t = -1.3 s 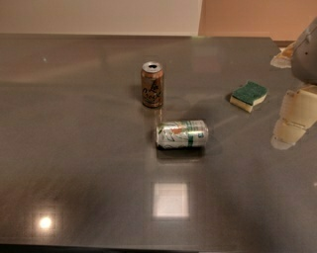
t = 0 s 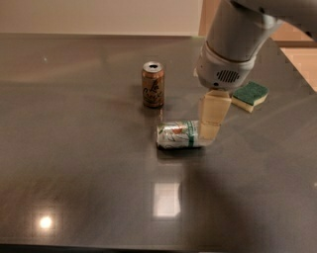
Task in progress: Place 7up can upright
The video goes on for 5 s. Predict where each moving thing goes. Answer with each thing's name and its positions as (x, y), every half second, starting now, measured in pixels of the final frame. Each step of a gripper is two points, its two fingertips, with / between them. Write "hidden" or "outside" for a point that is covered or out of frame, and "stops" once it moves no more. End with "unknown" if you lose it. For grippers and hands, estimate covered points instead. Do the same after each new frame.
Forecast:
white and green 7up can: (182, 134) (182, 134) (182, 134) (182, 134) (182, 134) (183, 135) (180, 131) (171, 124) (160, 119) (163, 121) (170, 124)
robot gripper: (205, 142)/(197, 73) (183, 147)/(179, 83) (171, 156)/(171, 93) (170, 161)/(170, 101) (170, 161)/(170, 109) (172, 153)/(172, 119) (169, 145)/(169, 118) (160, 137)/(162, 111) (147, 131)/(151, 105) (151, 131)/(154, 104) (160, 131)/(161, 103)

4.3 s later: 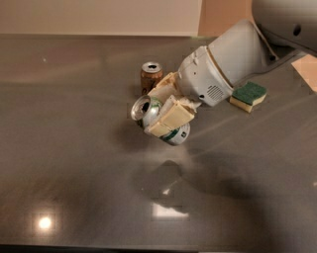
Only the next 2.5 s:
white and green 7up can: (160, 121) (168, 123) (176, 127) (185, 131) (190, 131) (197, 132)
robot gripper: (148, 131)/(151, 104) (157, 131)/(159, 104) (168, 134)/(169, 106) (179, 137)/(180, 109) (184, 137)/(186, 109) (200, 158)/(200, 98)

